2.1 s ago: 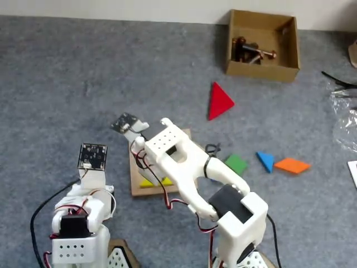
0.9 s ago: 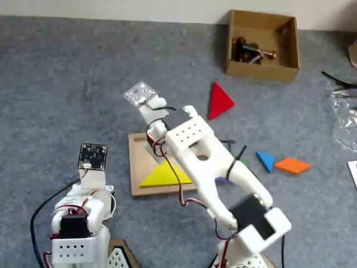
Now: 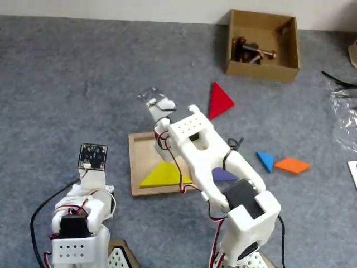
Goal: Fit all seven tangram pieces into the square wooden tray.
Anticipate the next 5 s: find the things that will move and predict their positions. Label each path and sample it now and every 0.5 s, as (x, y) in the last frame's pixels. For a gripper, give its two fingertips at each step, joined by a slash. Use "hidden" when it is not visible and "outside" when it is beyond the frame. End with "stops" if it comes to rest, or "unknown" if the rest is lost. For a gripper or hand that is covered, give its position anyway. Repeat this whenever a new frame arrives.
square wooden tray: (162, 162) (162, 162) (157, 167) (169, 166) (181, 164) (184, 165) (182, 167) stops
large yellow triangle: (165, 176) (165, 176) (156, 183) (170, 182) (184, 180) (187, 180) (184, 183) (182, 185) stops
purple triangle: (220, 174) (220, 174) (220, 174) (224, 173) (228, 172) stops
right gripper: (175, 156)/(182, 152) (178, 165)/(185, 161) (173, 175)/(180, 170) (189, 168)/(196, 164) (205, 162)/(213, 159) (208, 164)/(215, 161) (201, 170)/(208, 166) (209, 159)/(216, 157) (238, 138)/(247, 138) (239, 123)/(250, 124) (224, 105)/(239, 106)

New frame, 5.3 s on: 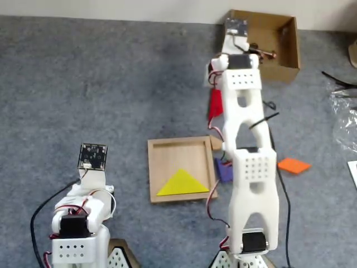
large red triangle: (219, 102) (219, 102) (219, 102) (219, 102) (219, 103) (218, 114) (218, 117) (220, 119) stops
right gripper: (215, 94)/(232, 95) (213, 93)/(233, 98) (212, 94)/(233, 101) (211, 99)/(234, 105) (212, 102)/(233, 107) (209, 113)/(233, 112) (209, 119)/(231, 112) (211, 116)/(234, 115) (212, 113)/(236, 118) (217, 112)/(241, 114) (216, 109)/(240, 118)

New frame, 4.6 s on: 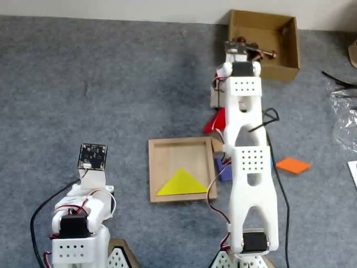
right gripper: (218, 112)/(242, 113) (216, 109)/(239, 119) (214, 111)/(238, 121) (213, 113)/(236, 123) (212, 115)/(235, 123) (212, 117)/(236, 121) (213, 121)/(236, 117) (211, 120)/(234, 114) (207, 117)/(231, 113) stops

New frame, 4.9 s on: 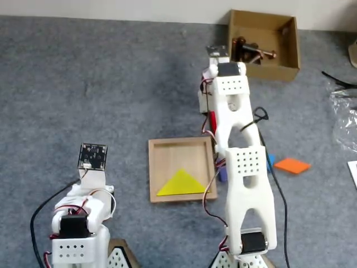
large red triangle: (219, 119) (219, 119) (219, 120) (219, 120) (219, 120) (220, 121) (219, 123) (218, 125) (218, 128) (221, 131) (225, 135)
right gripper: (208, 117)/(233, 114) (209, 117)/(233, 114) (209, 119)/(233, 116) (209, 119)/(233, 116) (209, 120)/(233, 116) (210, 121)/(233, 116) (211, 121)/(232, 116) (211, 121)/(232, 116) (211, 122)/(232, 116) (214, 123)/(234, 115) (216, 124)/(237, 114)

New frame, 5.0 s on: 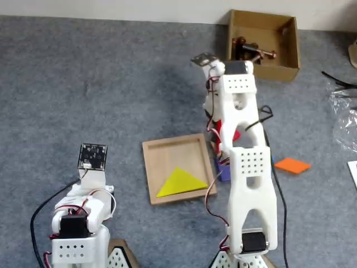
right gripper: (216, 124)/(237, 114) (213, 122)/(237, 120) (214, 128)/(240, 131) (220, 131)/(244, 136) (221, 131)/(245, 134) (221, 132)/(243, 133) (219, 133)/(243, 130) (217, 134)/(243, 129) stops

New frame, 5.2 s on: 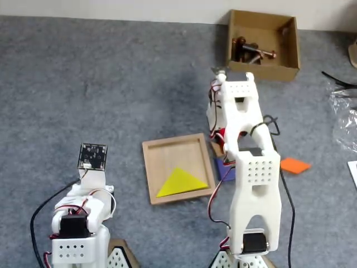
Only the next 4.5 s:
large red triangle: (228, 134) (228, 134) (229, 132) (228, 131) (228, 131) (224, 133) (211, 143) (205, 164) (200, 169) (200, 169)
right gripper: (218, 137)/(243, 131) (219, 136)/(243, 132) (219, 134)/(242, 130) (219, 133)/(241, 129) (218, 133)/(240, 130) (215, 134)/(236, 131) (200, 145)/(222, 138) (195, 166)/(215, 157) (189, 172)/(209, 161) (189, 172)/(209, 161)

